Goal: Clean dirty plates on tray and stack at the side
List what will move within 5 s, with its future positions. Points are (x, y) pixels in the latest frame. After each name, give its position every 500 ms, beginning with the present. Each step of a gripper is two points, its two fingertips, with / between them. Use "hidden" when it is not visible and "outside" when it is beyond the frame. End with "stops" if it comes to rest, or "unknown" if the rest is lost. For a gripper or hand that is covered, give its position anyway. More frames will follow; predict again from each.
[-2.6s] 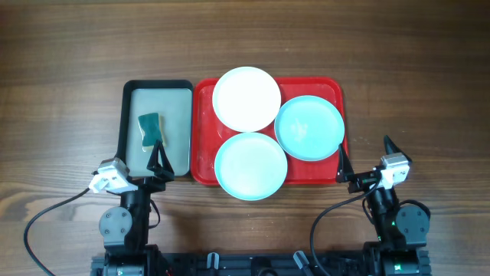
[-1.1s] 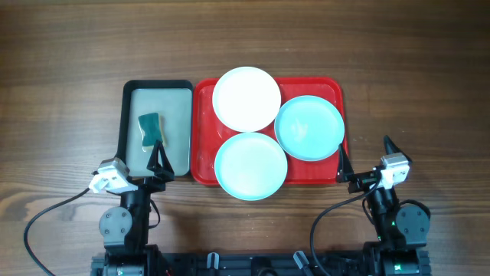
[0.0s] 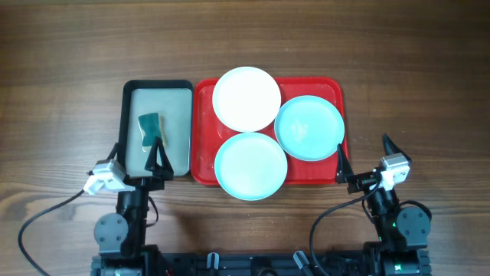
robot's left gripper: (120, 144)/(156, 138) (102, 110)/(143, 96) (139, 106)/(144, 104) (140, 120)/(152, 115) (139, 121)/(151, 115) (141, 126)/(152, 120) (140, 126)/(151, 120) (143, 133)/(151, 129) (147, 135)/(159, 131) (151, 135)/(157, 133) (151, 134)/(156, 133)
robot's right gripper: (340, 145)/(382, 136) (351, 112)/(397, 103) (318, 100)/(335, 100) (282, 79)/(298, 76) (277, 93)/(282, 92) (279, 93)/(281, 93) (280, 96)/(282, 96) (280, 96)/(282, 96) (279, 96)/(282, 96) (275, 96)/(287, 95) (276, 97)/(282, 96)

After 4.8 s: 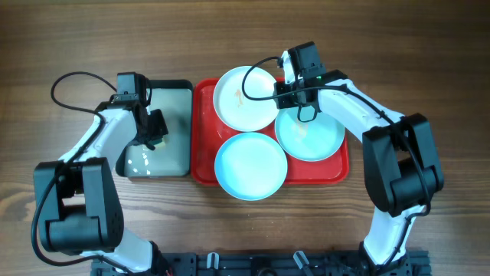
white plate: (247, 99) (246, 100) (246, 101) (246, 102) (247, 102) (246, 102) (245, 104) (244, 105) (240, 107) (236, 109) (235, 109)
green and yellow sponge: (152, 132) (152, 131) (149, 116) (148, 110) (147, 112) (146, 113) (147, 115) (148, 115) (148, 106) (149, 89) (160, 79)
robot's left gripper: (150, 134)/(156, 133) (153, 132)/(153, 132) (149, 112)/(149, 112) (149, 114)/(149, 114) (150, 115)/(150, 115) (147, 117)/(147, 117) (146, 120)/(147, 120) (147, 119)/(147, 119) (148, 105)/(148, 105) (147, 98)/(147, 98) (155, 86)/(155, 86)
robot's right gripper: (275, 96)/(287, 94) (277, 95)/(277, 95) (277, 93)/(277, 93) (277, 94)/(278, 94) (277, 94)/(278, 94) (277, 94)/(278, 94) (276, 95)/(277, 95) (275, 96)/(275, 96) (270, 98)/(270, 98) (266, 100)/(267, 100) (267, 101)/(267, 101)

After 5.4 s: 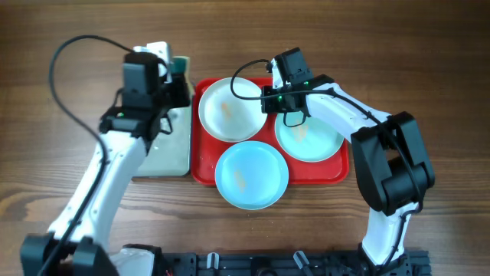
green and yellow sponge: (182, 77) (209, 99) (214, 111) (227, 109) (220, 95) (216, 110) (219, 113) (222, 110) (157, 125) (143, 126) (129, 135)
robot's left gripper: (184, 80)/(184, 80) (213, 101)/(213, 101) (215, 114)/(215, 114) (238, 116)/(238, 116) (220, 97)/(220, 96) (215, 113)/(215, 113) (216, 117)/(216, 117) (240, 111)/(240, 111) (156, 130)/(156, 130) (138, 129)/(138, 129) (124, 136)/(125, 136)

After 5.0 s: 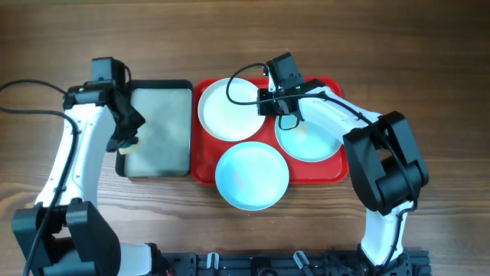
white plate: (232, 110) (232, 98) (231, 69) (177, 74) (162, 71) (148, 63) (147, 59) (148, 59) (164, 61) (226, 60) (388, 63)
green and yellow sponge: (129, 135) (131, 133) (134, 130) (135, 132) (135, 132) (135, 132) (135, 132) (135, 132) (135, 131) (137, 126) (150, 109)
robot's left gripper: (124, 136)/(125, 136) (128, 132)/(129, 132) (131, 132)/(131, 132) (131, 133)/(131, 132) (131, 133)/(131, 133) (131, 133)/(131, 133) (131, 133)/(131, 133) (131, 133)/(131, 133) (131, 133)/(131, 133) (139, 121)/(139, 121) (151, 109)/(151, 109)
robot's right gripper: (263, 104)/(264, 104) (264, 95)/(264, 95) (265, 60)/(265, 60) (211, 60)/(212, 59) (188, 48)/(188, 48) (170, 38)/(170, 38) (170, 37)/(170, 36) (170, 35)/(170, 35) (187, 58)/(187, 58) (275, 42)/(276, 42) (424, 80)/(424, 80)

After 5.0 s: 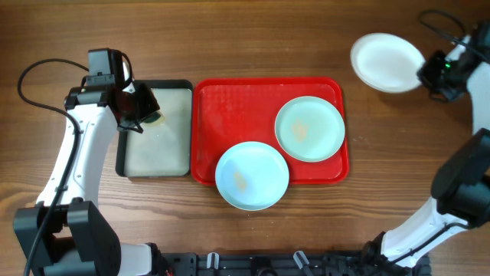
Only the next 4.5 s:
white plate: (388, 63) (388, 92) (389, 101) stops
light blue plate: (252, 176) (252, 176) (252, 176) (252, 176) (252, 175) (253, 175) (233, 132) (233, 124) (234, 117) (234, 110)
robot's right gripper: (424, 80)/(424, 80) (421, 110)/(422, 110) (401, 101)/(413, 110) (310, 139)/(322, 139) (278, 167)/(288, 163) (284, 165)/(286, 164) (264, 118)/(264, 118) (265, 94)/(265, 94) (261, 94)/(271, 91) (259, 88)/(268, 85)

